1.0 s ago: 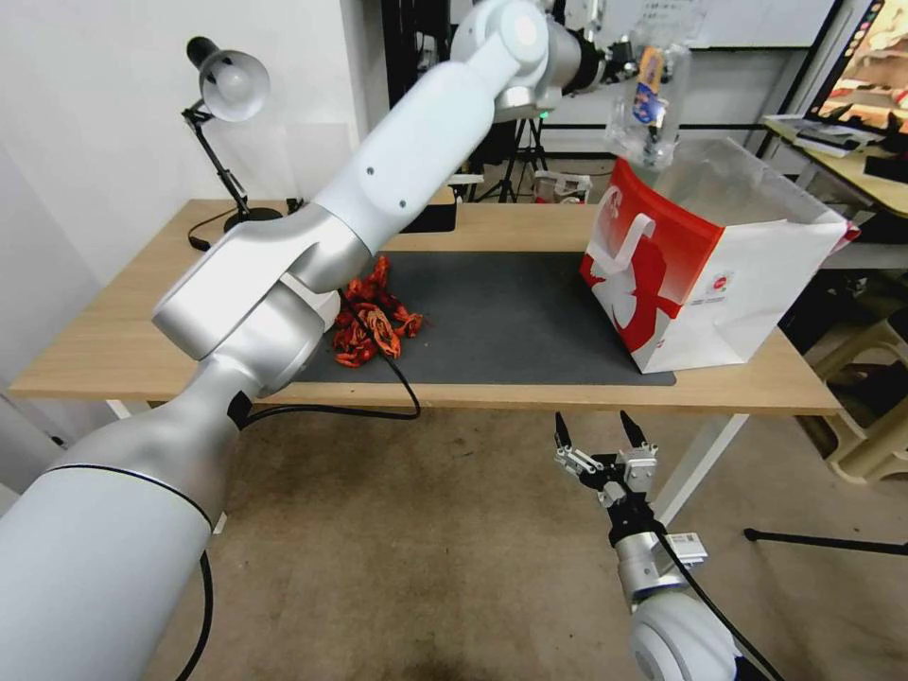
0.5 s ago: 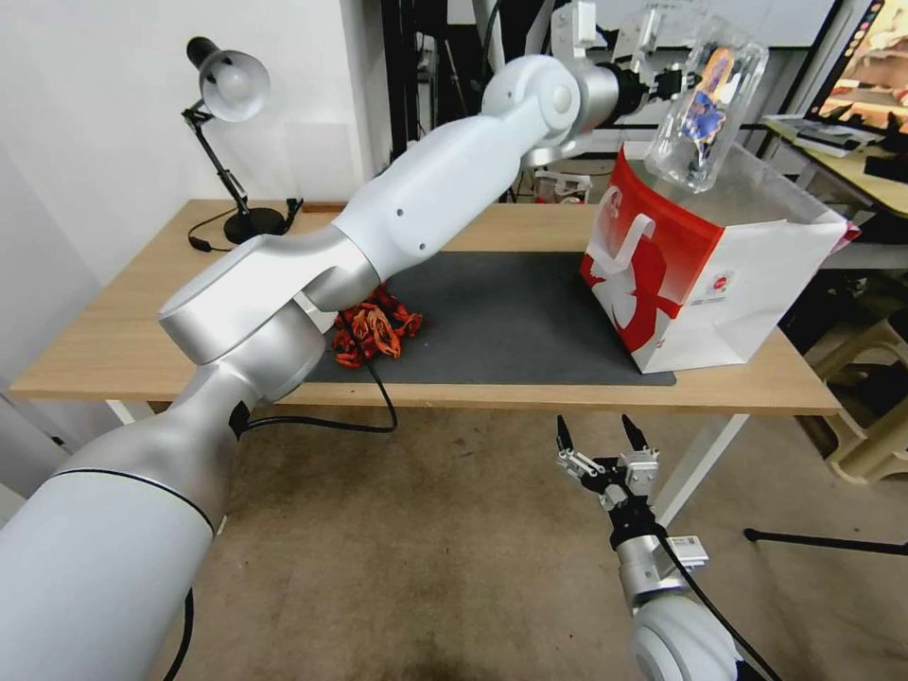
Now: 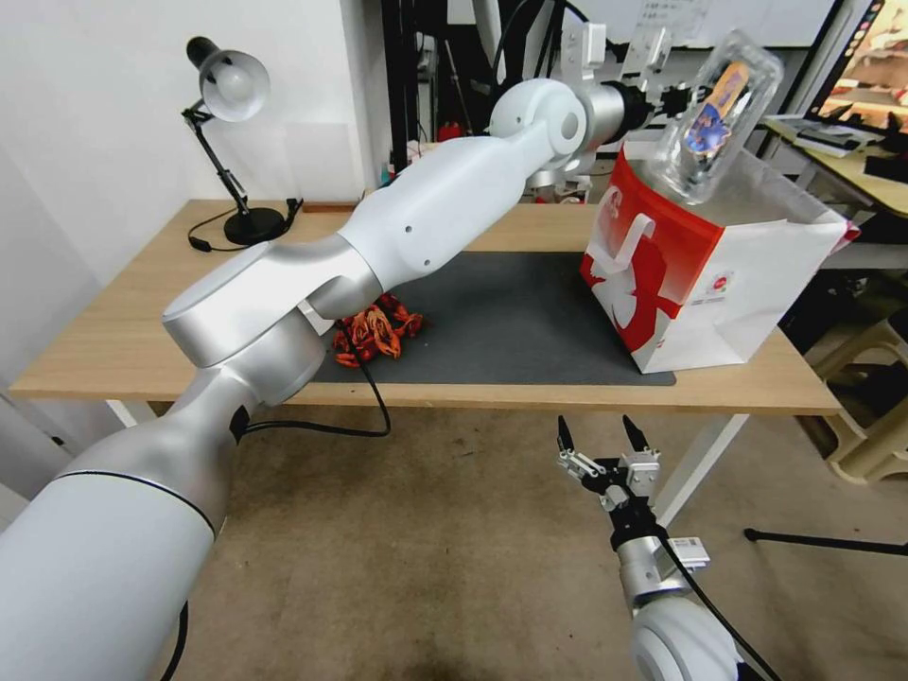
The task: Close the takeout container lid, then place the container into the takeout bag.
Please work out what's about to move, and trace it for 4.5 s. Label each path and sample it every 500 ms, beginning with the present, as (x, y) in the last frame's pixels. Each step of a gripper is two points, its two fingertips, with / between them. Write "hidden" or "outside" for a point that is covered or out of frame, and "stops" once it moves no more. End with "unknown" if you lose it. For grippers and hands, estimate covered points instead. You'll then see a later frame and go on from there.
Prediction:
robot's left gripper: (707, 86)/(720, 84) (681, 89)/(736, 82) (664, 88)/(743, 78) (597, 114)/(664, 138) (485, 211)/(546, 232) (363, 280)/(425, 295) (290, 358)/(357, 364) (288, 406)/(356, 407) (288, 414)/(356, 416) (289, 414)/(357, 416)
robot's right gripper: (623, 416)/(561, 417) (618, 420)/(556, 422) (619, 420)/(557, 422) (619, 416)/(556, 418) (633, 412)/(568, 413) (647, 409)/(580, 409) (652, 408)/(584, 407) (654, 412)/(585, 412) stops

